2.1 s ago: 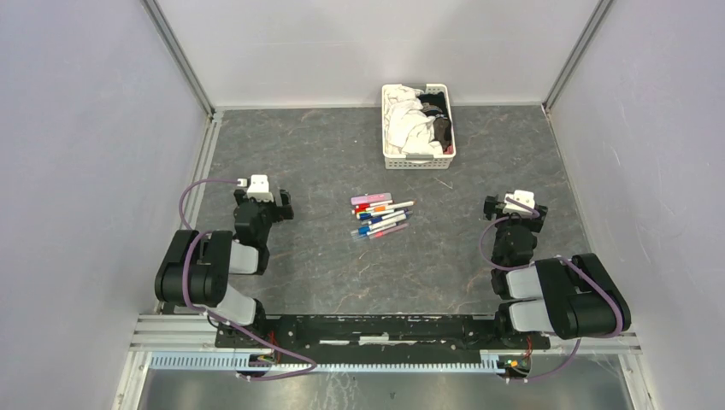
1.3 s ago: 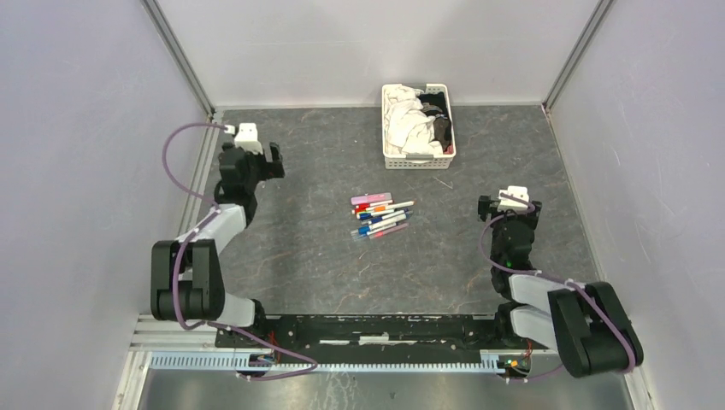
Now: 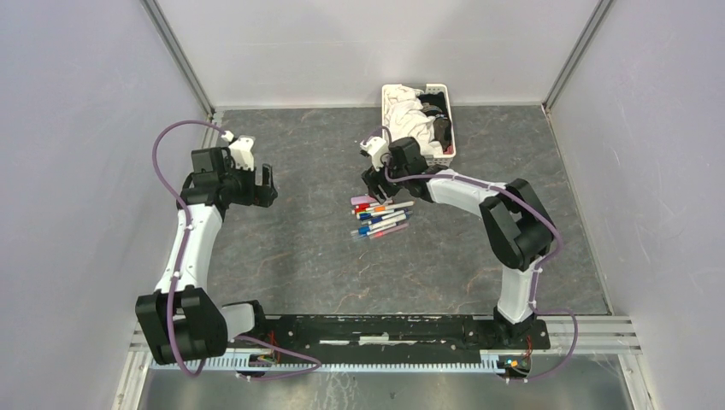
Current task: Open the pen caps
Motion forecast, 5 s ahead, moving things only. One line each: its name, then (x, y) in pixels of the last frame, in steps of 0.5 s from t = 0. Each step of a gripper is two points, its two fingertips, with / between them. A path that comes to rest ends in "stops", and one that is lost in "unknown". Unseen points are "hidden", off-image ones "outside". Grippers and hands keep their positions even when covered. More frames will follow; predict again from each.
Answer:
pink highlighter body: (376, 198) (376, 198) (375, 195) (379, 190) (378, 191) (379, 192) (366, 195) (352, 203) (339, 231) (341, 236) (342, 238)
pink highlighter cap: (357, 200) (357, 200) (356, 194) (360, 187) (360, 187) (361, 186) (348, 189) (334, 197) (320, 226) (322, 231) (322, 233)
thin pink pen: (389, 231) (389, 231) (389, 231) (389, 231) (389, 231) (389, 232) (392, 239) (397, 248) (404, 263) (411, 274) (415, 280)
robot's left gripper: (248, 189)/(275, 193) (249, 189)/(277, 195) (253, 189)/(280, 195) (258, 188)/(283, 194) (261, 188)/(286, 194) (261, 186)/(286, 193) (271, 189)/(293, 200) (307, 204)/(316, 225) (319, 219)/(322, 236) (324, 230)/(324, 233) (324, 232)/(324, 236)
robot's right gripper: (369, 194)/(382, 180) (365, 203)/(374, 191) (362, 198)/(370, 189) (367, 191)/(373, 183) (368, 191)/(374, 183) (375, 193)/(381, 187) (376, 194)/(376, 194) (348, 205)/(348, 205) (337, 230)/(337, 229) (334, 235)/(334, 235) (329, 242)/(328, 234)

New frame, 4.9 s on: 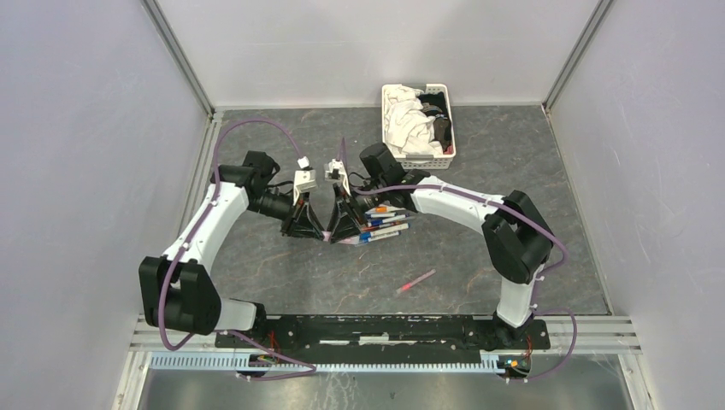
pink highlighter body: (342, 239) (344, 234) (380, 225) (440, 214) (455, 213) stops
pink highlighter cap: (322, 233) (320, 228) (298, 212) hidden hidden (309, 220) stops
robot's left gripper: (324, 233)/(324, 236) (324, 224)/(324, 228) (301, 210)/(302, 214) (305, 207)/(307, 210) (310, 209)/(315, 213) (303, 196)/(320, 213) (291, 175)/(310, 191) (291, 186)/(310, 201) (292, 186)/(310, 201) (294, 189)/(311, 204) (301, 205)/(313, 223)
robot's right gripper: (329, 242)/(328, 232) (332, 234)/(332, 233) (371, 228)/(372, 227) (444, 213)/(446, 212) (451, 208)/(460, 207) (446, 200)/(467, 198) (394, 208)/(408, 197) (365, 190)/(371, 183) (364, 200)/(369, 193) (368, 199)/(369, 197) (368, 191)/(368, 191)

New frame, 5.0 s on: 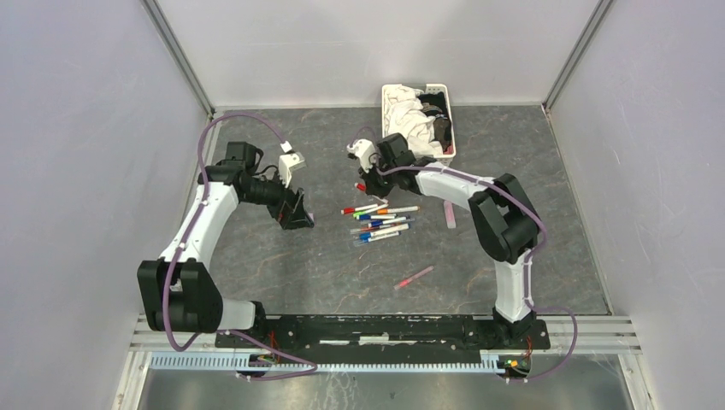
white marker with red tip: (373, 195) (355, 212) (339, 228) (353, 227) (371, 224) (388, 221) (429, 212) (452, 212) (463, 212) (463, 212) hidden
red marker cap: (360, 187) (341, 206) (324, 223) (318, 219) (309, 213) (301, 206) (298, 222) (294, 232) stops
robot's left gripper: (301, 205)/(313, 223) (313, 208)/(318, 230) (324, 221)/(324, 233) (328, 228)/(328, 229) (327, 226)/(327, 227) (301, 207)/(301, 208) (292, 226)/(292, 226) (294, 227)/(299, 232) (293, 203)/(308, 223) (267, 160)/(289, 177) (271, 169)/(292, 183)
robot's right gripper: (367, 191)/(367, 191) (342, 203)/(342, 203) (331, 226)/(331, 226) (330, 233)/(329, 227) (333, 232)/(333, 232) (368, 227)/(368, 227) (458, 200)/(458, 200) (464, 206)/(469, 206) (456, 199)/(473, 200) (365, 182)/(378, 166) (343, 212)/(349, 195)

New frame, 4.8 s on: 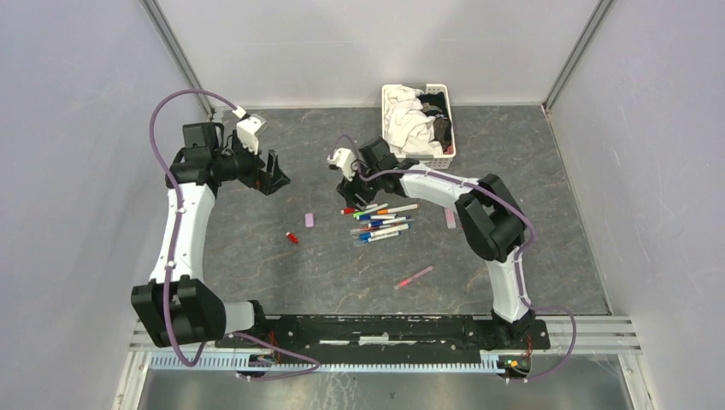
white marker with red tip: (360, 208) (360, 208) (362, 205) (363, 201) (362, 199) (363, 198) (345, 202) (342, 217) (342, 223) (344, 223) (358, 215)
red marker cap: (348, 211) (348, 211) (349, 205) (350, 198) (350, 196) (352, 193) (332, 196) (327, 212) (326, 219) (326, 219) (323, 206)
robot's left gripper: (266, 165)/(289, 179) (274, 172)/(294, 186) (275, 176)/(294, 189) (280, 182)/(297, 196) (284, 187)/(299, 200) (288, 192)/(302, 207) (306, 205)/(314, 221) (324, 211)/(328, 225) (328, 221)/(328, 221) (327, 220)/(327, 221) (324, 207)/(325, 207)
robot's right gripper: (348, 206)/(356, 189) (342, 212)/(347, 198) (348, 209)/(352, 197) (350, 197)/(352, 194) (361, 201)/(366, 191) (364, 196)/(364, 196) (349, 189)/(349, 189) (338, 218)/(338, 218) (336, 223)/(336, 221) (334, 227)/(334, 224) (345, 216)/(345, 216)

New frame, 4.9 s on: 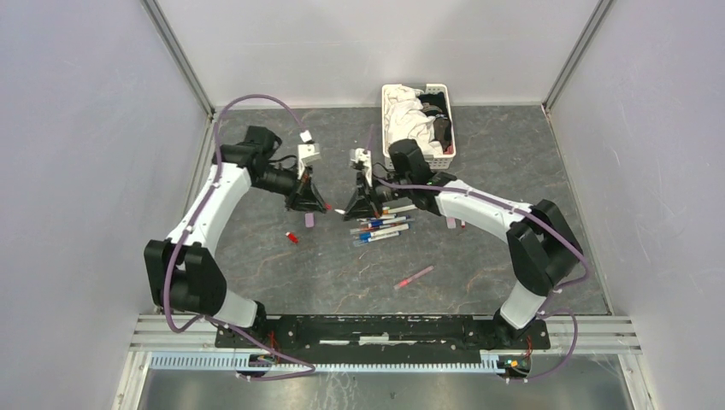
white marker with red tip: (351, 215) (401, 212) (436, 205) (434, 204) (434, 204) (434, 204) (434, 204) (434, 204) hidden hidden hidden
red marker cap: (326, 207) (306, 202) (303, 224) (301, 232) stops
white marker with orange cap: (398, 210) (398, 210) (398, 210) (398, 210) (398, 210) (398, 210) (398, 210) (398, 211) (378, 216) (353, 223) (338, 223)
robot's left gripper: (325, 207)/(326, 208) (308, 203)/(308, 204) (308, 223)/(308, 224) (304, 224)/(311, 233) (300, 183)/(316, 202) (283, 165)/(303, 183) (286, 171)/(305, 188) (292, 175)/(309, 191) (299, 186)/(311, 204) (322, 203)/(327, 222) (325, 219)/(326, 226)
robot's right gripper: (344, 216)/(344, 216) (386, 214)/(386, 214) (434, 198)/(434, 198) (433, 201)/(434, 201) (420, 201)/(434, 197) (392, 208)/(400, 197) (393, 211)/(398, 204) (394, 210)/(395, 209) (389, 204)/(390, 203) (342, 226)/(342, 225) (331, 220)/(331, 219)

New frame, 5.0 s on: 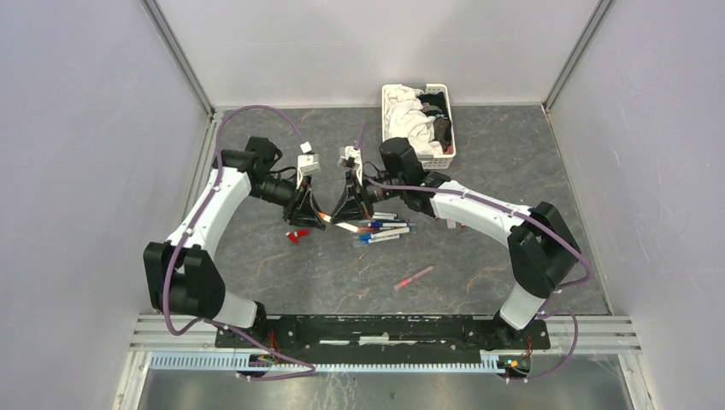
robot's right gripper: (331, 220)/(331, 219) (331, 224)/(330, 223) (333, 232)/(333, 231) (332, 230)/(332, 229) (331, 231)/(331, 230) (332, 234)/(332, 232) (331, 238)/(330, 234) (329, 235)/(328, 232) (330, 239)/(330, 238) stops

